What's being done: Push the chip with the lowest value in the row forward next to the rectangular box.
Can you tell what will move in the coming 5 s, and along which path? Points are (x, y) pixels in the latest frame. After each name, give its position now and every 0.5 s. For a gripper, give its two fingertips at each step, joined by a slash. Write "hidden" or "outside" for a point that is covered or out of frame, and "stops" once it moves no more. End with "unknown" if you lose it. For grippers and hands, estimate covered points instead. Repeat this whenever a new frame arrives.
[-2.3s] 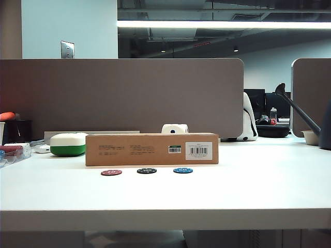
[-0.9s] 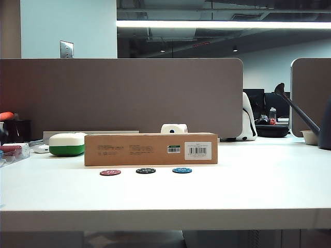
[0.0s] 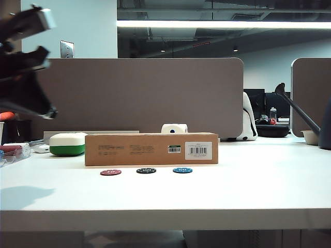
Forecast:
red poker chip: (111, 173) (111, 173) (111, 173) (111, 173) (111, 173) (111, 173) (111, 173) (113, 172) (117, 170) (122, 168) (125, 166)
robot's left gripper: (52, 114)/(52, 114) (97, 111)/(97, 111) (94, 106)/(94, 106) (79, 92)/(79, 92) (75, 75)/(75, 75) (74, 72)/(74, 72) (71, 61)/(71, 61) stops
robot's right gripper: outside outside outside (180, 90)/(180, 90) (98, 166)/(98, 166) (105, 174)/(105, 174) (104, 177)/(104, 177) (103, 175)/(103, 175) (110, 174)/(110, 174) (121, 171)/(121, 171) (124, 169)/(124, 169)

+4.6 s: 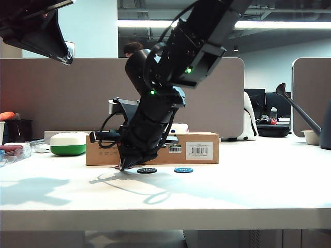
robot's left gripper: (71, 61)/(71, 61) (71, 61)/(71, 61) (71, 61)/(71, 61) (70, 64)/(70, 64) (39, 58)/(39, 58) outside outside outside outside outside outside
robot's right gripper: (123, 170)/(123, 170) (124, 169)/(124, 169) (132, 147)/(132, 147) (151, 112)/(151, 112) (202, 50)/(202, 50) (235, 18)/(235, 18) (230, 13)/(230, 13) stops

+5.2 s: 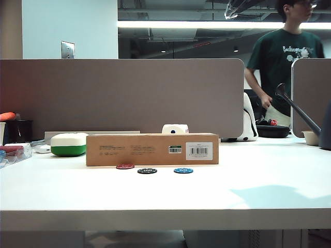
robot's right gripper: (229, 12)/(229, 12) (229, 12)/(229, 12) (233, 1)/(233, 1) (255, 4)/(255, 4) (256, 1)/(256, 1) (263, 2)/(263, 2) (263, 2)/(263, 2) (300, 6)/(300, 6) outside outside outside

